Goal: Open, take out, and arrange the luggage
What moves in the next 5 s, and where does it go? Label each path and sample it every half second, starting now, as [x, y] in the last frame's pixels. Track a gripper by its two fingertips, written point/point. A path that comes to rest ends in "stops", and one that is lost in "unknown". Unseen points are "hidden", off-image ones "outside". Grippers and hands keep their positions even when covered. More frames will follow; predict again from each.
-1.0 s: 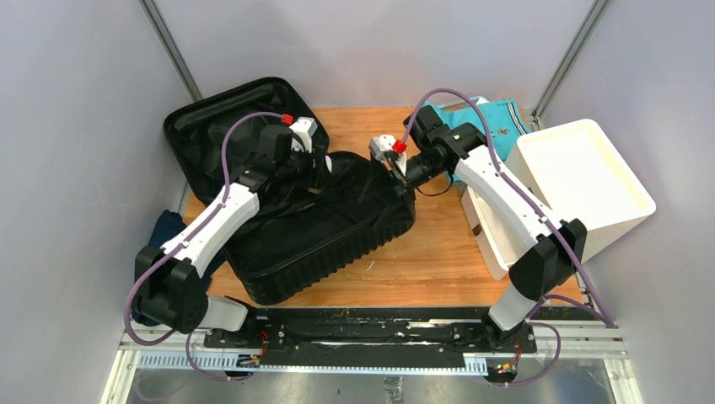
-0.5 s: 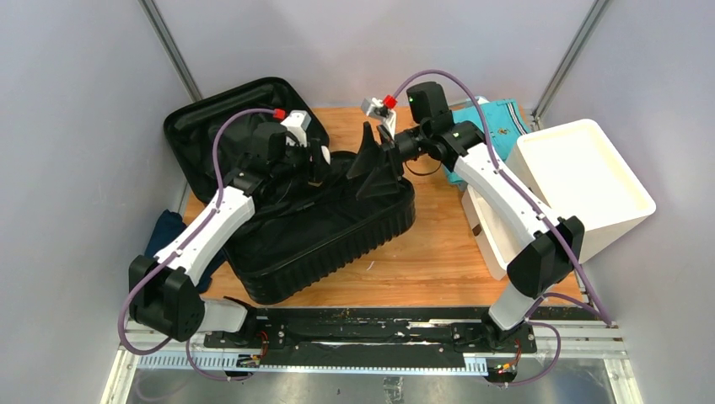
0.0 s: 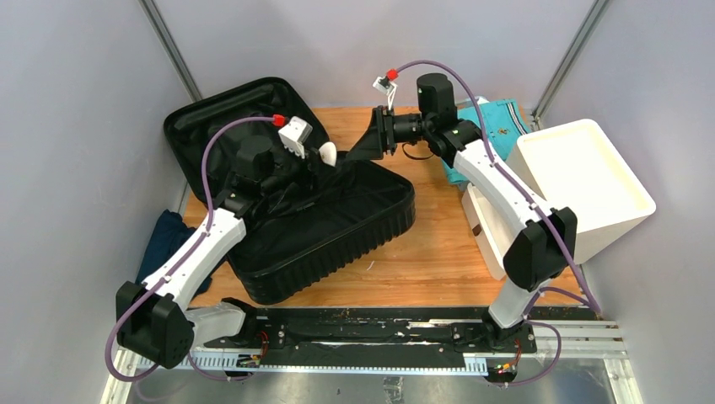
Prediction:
white bottle with gold cap: [326, 155] [336, 160] [340, 162] [353, 155] [387, 156] [446, 169] [478, 187] [491, 209] [503, 231] hidden hidden
white drawer with brown handle: [499, 229] [499, 229] [499, 229] [499, 229] [499, 229] [499, 229] [499, 229] [499, 229] [499, 229] [514, 226] [525, 224]
robot's left gripper: [320, 159]/[335, 168] [332, 161]/[346, 173] [334, 162]/[348, 175] [326, 155]/[351, 176] [311, 150]/[339, 169] [300, 149]/[331, 165] stops
robot's right gripper: [346, 157]/[351, 152] [335, 163]/[343, 160] [338, 165]/[339, 165] [343, 161]/[344, 161] [394, 138]/[394, 136] [447, 156]/[449, 152] [488, 195]/[491, 191] [490, 219]/[498, 205] [466, 219]/[467, 218] [480, 239]/[481, 237] [503, 236]/[509, 229]

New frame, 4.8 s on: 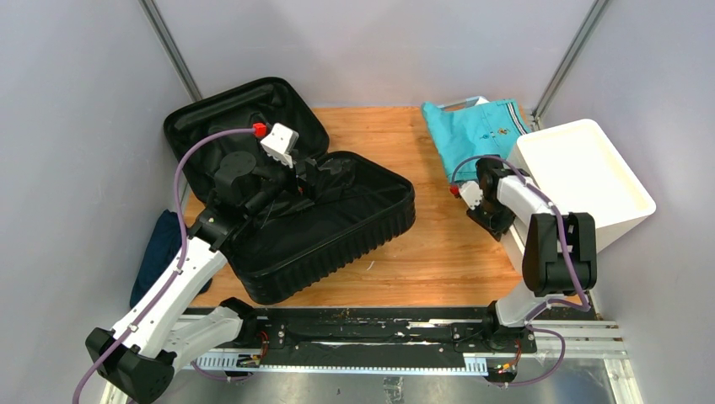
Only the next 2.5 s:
robot's left gripper: [297, 152]/[329, 168] [298, 150]/[329, 166] [285, 104]/[322, 120] [249, 55]/[290, 65] [240, 63]/[282, 72] [245, 72]/[286, 80]
robot's right gripper: [498, 239]/[503, 233] [497, 227]/[504, 220] [476, 149]/[498, 120] [489, 74]/[530, 56] [498, 62]/[542, 54] [498, 63]/[542, 56]

